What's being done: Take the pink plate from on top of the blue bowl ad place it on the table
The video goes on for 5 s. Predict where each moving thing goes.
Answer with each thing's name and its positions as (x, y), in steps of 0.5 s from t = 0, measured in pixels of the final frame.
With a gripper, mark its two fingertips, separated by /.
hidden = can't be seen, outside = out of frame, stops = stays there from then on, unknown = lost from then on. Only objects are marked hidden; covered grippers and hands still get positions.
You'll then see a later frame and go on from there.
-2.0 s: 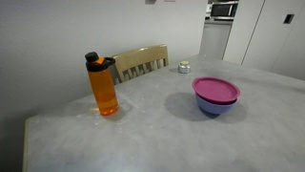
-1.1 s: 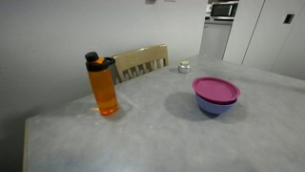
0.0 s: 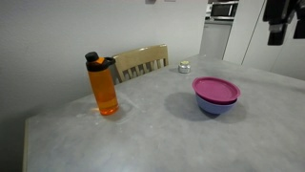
gripper: (297, 37)/(275, 43) (256, 57)/(235, 63) (238, 66)/(220, 73) (234, 66)/(217, 73) (216, 73)/(191, 75) (213, 80)/(188, 80) (215, 87)/(191, 85) (208, 86)/(187, 84) (205, 85)/(184, 84) (202, 88)/(185, 87) (195, 88)/(190, 88)

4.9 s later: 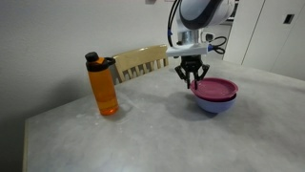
pink plate: (214, 89) (215, 91) (217, 91) (219, 92) (204, 90) (186, 100) (188, 111) (187, 110) (198, 106) (197, 110) (193, 113)
blue bowl: (215, 98) (217, 101) (219, 102) (222, 102) (223, 102) (223, 102) (223, 102) (223, 102) (225, 100) (226, 98) (228, 97)
gripper: (196, 88)/(189, 88) (194, 87)/(191, 87) (197, 88)/(194, 88) (198, 83)/(195, 84) (183, 79)/(179, 80) (156, 87)/(153, 88) (166, 103)/(162, 104) (164, 103)/(161, 104) (177, 101)/(174, 102) (180, 96)/(177, 97) (183, 92)/(171, 97)

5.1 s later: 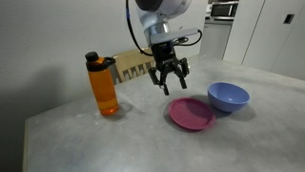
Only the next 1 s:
gripper: (184, 89)/(168, 95) (178, 66)/(155, 71) (177, 44)/(151, 46)

